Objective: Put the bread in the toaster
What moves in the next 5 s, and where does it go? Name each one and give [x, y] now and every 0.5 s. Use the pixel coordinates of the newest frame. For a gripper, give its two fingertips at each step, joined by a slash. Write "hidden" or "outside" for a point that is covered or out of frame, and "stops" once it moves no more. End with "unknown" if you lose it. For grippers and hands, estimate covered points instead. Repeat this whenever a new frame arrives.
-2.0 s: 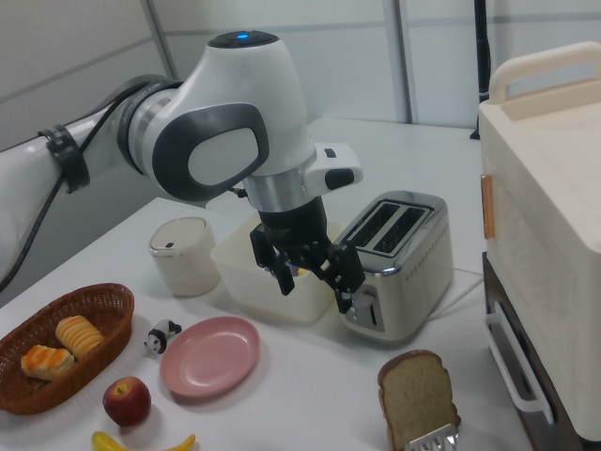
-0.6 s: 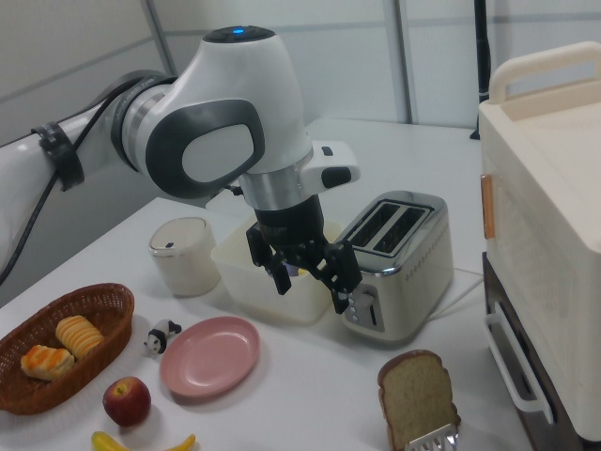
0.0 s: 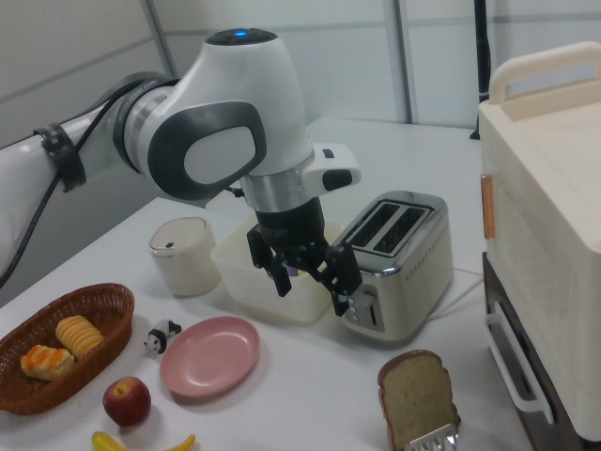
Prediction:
slice of bread: [419, 402] [419, 402] [419, 402] [419, 402] [419, 402] [419, 402] [421, 389] [421, 349] [419, 283] [417, 217] [408, 197]
gripper: [342, 310]/[290, 293] [346, 318]/[297, 296] [396, 363]/[357, 330] [429, 376]/[398, 340] [424, 380]/[394, 346] [416, 376]/[401, 359] [412, 368]/[409, 364] [414, 338]/[411, 335] [421, 267]/[418, 265] [404, 199]/[401, 196] [375, 175]/[372, 173]

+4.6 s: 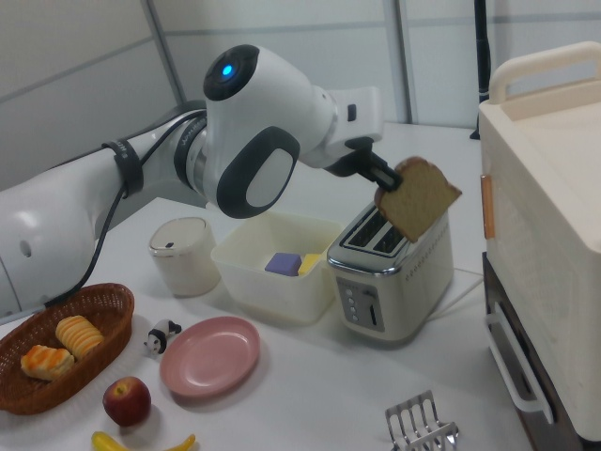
slice of bread: [416, 198] [405, 196] [394, 194] [391, 201] [391, 212] [396, 224] [391, 222] [398, 229] [404, 234] stops
gripper: [398, 184]/[395, 181] [373, 179]/[369, 177] [374, 180]/[371, 178] [363, 189]/[359, 188] [372, 204]/[369, 203] [387, 216]/[383, 215] [386, 218]/[373, 214] [386, 222]/[362, 214] [382, 232]/[343, 220] [360, 275]/[308, 260] [348, 280]/[297, 263]

